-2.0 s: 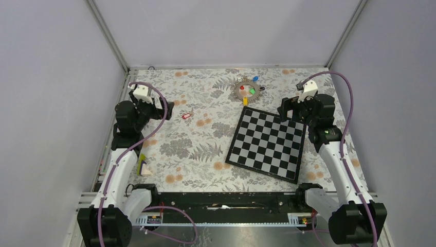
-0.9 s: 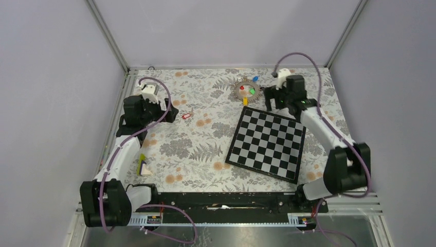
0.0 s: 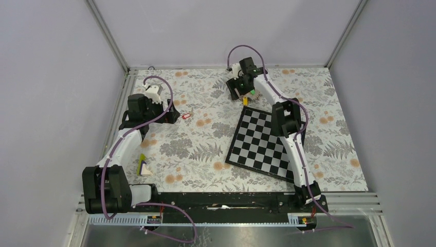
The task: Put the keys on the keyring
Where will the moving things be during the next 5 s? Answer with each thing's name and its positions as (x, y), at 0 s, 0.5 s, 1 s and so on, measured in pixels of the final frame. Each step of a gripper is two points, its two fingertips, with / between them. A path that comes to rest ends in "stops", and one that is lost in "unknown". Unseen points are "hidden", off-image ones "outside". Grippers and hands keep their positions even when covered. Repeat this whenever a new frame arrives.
large keyring with colored key tags: (248, 91) (240, 101) (227, 122) (223, 125) (223, 123) (223, 123) (223, 122) (222, 122) (218, 127) (211, 126) (216, 131)
robot's left gripper: (163, 112)/(179, 114) (164, 112)/(180, 114) (164, 112)/(180, 114) (163, 112)/(180, 114) (163, 112)/(179, 115) (163, 112)/(179, 115) (163, 112)/(179, 115) (163, 112)/(179, 115) (188, 111)/(193, 116) (206, 112)/(207, 115) (208, 111)/(210, 119)
robot's right gripper: (233, 99)/(242, 94) (225, 105)/(228, 103) (219, 130)/(221, 128) (213, 120)/(217, 115) (209, 122)/(212, 118) (207, 119)/(210, 116) (206, 118)/(208, 116) (206, 116)/(206, 116) (208, 113)/(208, 113) (212, 114)/(212, 114) (214, 115)/(214, 115)

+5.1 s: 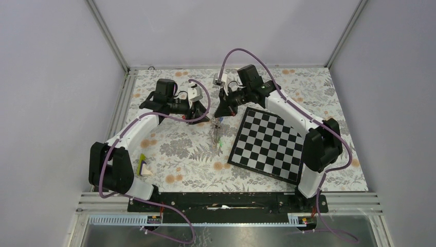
large keyring with colored key tags: (217, 132) (217, 138) (217, 137) (217, 136) (218, 137) (218, 137) (219, 139) stops
robot's left gripper: (209, 112)/(210, 119) (213, 114)/(213, 121) (211, 117)/(212, 124) (209, 116)/(210, 123) (209, 119)/(211, 126) (213, 120)/(214, 125) (215, 121)/(215, 123) (216, 124)/(217, 128) stops
robot's right gripper: (215, 116)/(215, 116) (216, 118)/(216, 118) (217, 119)/(217, 119) (217, 119)/(217, 119) (218, 117)/(218, 117) (218, 118)/(218, 118) (219, 120)/(219, 120) (219, 120)/(219, 120) (219, 120)/(219, 120) (220, 121)/(220, 121) (220, 124)/(222, 117)

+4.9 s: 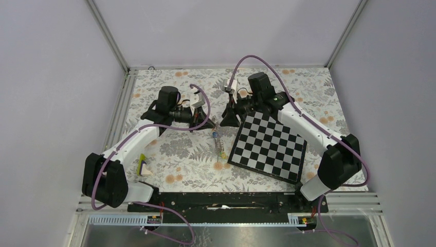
robot's right gripper: (220, 125)/(222, 117) (220, 125)/(220, 121) (222, 131)/(222, 126) (222, 131)/(223, 128) (222, 131)/(223, 130) (223, 129)/(223, 129) (226, 131)/(226, 131) (224, 132)/(224, 132) (224, 129)/(224, 129) stops

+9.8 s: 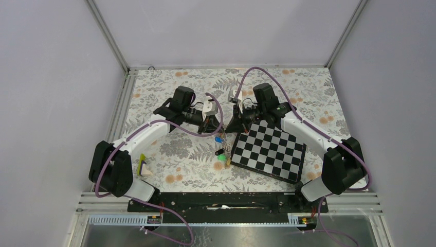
large keyring with colored key tags: (224, 148) (224, 147) (223, 146) (223, 145) (223, 144) stops
robot's left gripper: (224, 131)/(224, 131) (224, 127)/(224, 127) (224, 130)/(224, 130) (224, 130)/(224, 130) (225, 131)/(225, 131) (220, 119)/(221, 126) (221, 120)/(222, 122) (220, 119)/(220, 121) (219, 120)/(219, 120) (221, 124)/(221, 124) (220, 127)/(220, 127)
robot's right gripper: (225, 131)/(225, 131) (226, 130)/(227, 124) (225, 128)/(226, 124) (225, 130)/(225, 127) (225, 129)/(225, 129) (222, 122)/(222, 122) (220, 118)/(220, 118) (220, 117)/(220, 117) (221, 118)/(221, 117) (224, 122)/(224, 117) (223, 125)/(223, 121)

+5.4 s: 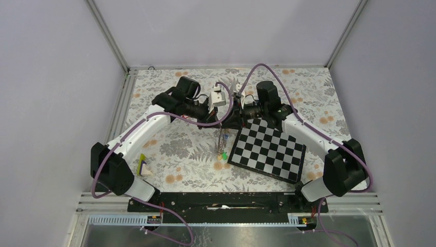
robot's left gripper: (221, 127)/(221, 127) (221, 127)/(221, 127) (217, 116)/(217, 121) (221, 114)/(221, 118) (221, 117)/(221, 119) (222, 119)/(222, 120) (223, 120)/(223, 120) (221, 126)/(221, 126) stops
robot's right gripper: (221, 127)/(221, 124) (221, 126)/(221, 126) (222, 120)/(222, 120) (221, 118)/(221, 118) (222, 116)/(222, 116) (222, 116)/(222, 116) (224, 119)/(224, 115) (227, 126)/(227, 118) (223, 131)/(223, 125) (222, 130)/(223, 126) (223, 128)/(223, 128)

